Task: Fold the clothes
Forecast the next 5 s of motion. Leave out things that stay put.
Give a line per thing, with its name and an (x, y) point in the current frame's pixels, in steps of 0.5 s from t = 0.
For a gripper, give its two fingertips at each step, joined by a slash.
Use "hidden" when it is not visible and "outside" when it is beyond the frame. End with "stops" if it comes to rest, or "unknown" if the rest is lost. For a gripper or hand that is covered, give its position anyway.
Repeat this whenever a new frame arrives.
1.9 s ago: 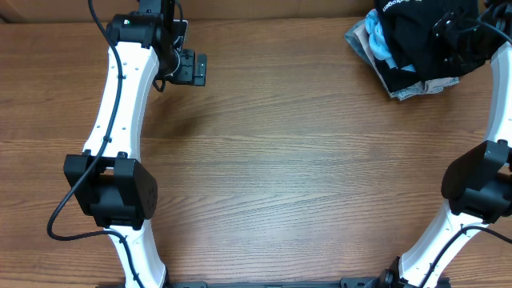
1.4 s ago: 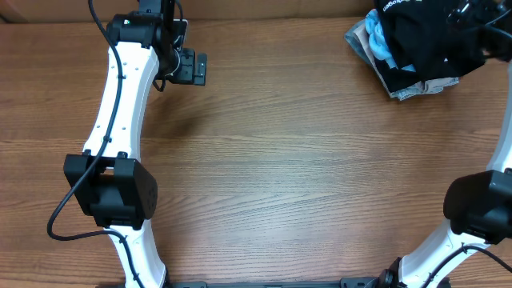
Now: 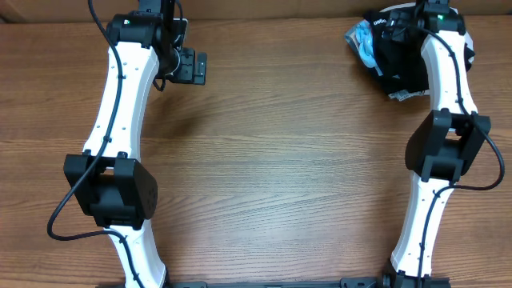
robot's right gripper: (391, 31)/(425, 41) outside outside outside outside (432, 21)/(486, 30) (399, 118)/(438, 126) (386, 143)/(419, 148) (379, 152)/(417, 155) (374, 162)/(414, 163) (375, 161)/(417, 162)

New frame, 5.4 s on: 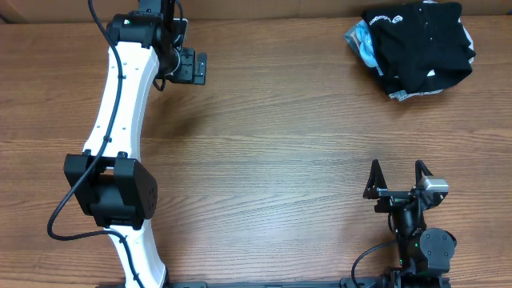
robot's left gripper: (161, 75)/(201, 76) (161, 75)/(201, 76) (132, 114)/(177, 113) (127, 139)/(170, 136) (135, 169)/(177, 168) (129, 169)/(173, 168) stops

